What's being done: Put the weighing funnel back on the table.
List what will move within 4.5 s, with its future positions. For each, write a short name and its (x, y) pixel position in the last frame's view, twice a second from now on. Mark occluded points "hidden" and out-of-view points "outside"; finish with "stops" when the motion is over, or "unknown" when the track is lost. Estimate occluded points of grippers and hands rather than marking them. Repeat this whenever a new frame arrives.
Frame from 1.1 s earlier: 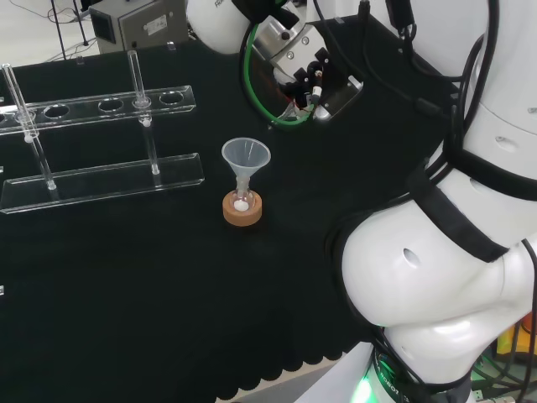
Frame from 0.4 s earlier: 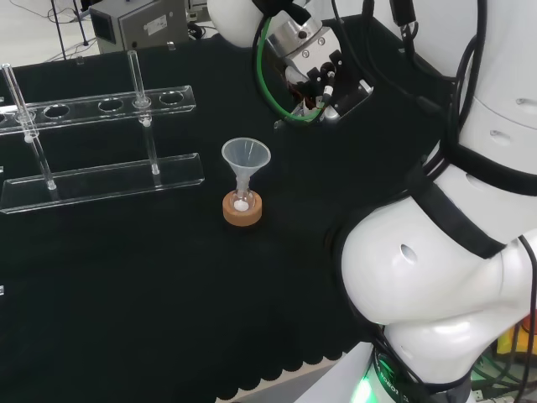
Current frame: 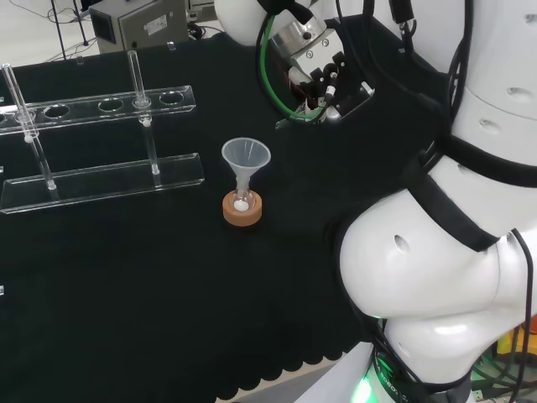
glass weighing funnel: (300, 115) (305, 126) (306, 138) (303, 149) (298, 151) (294, 154) stops
robot's hand: (316, 111) (318, 123) (318, 136) (314, 148) (309, 150) (305, 153) (304, 155) (302, 155) (300, 143) (302, 123)

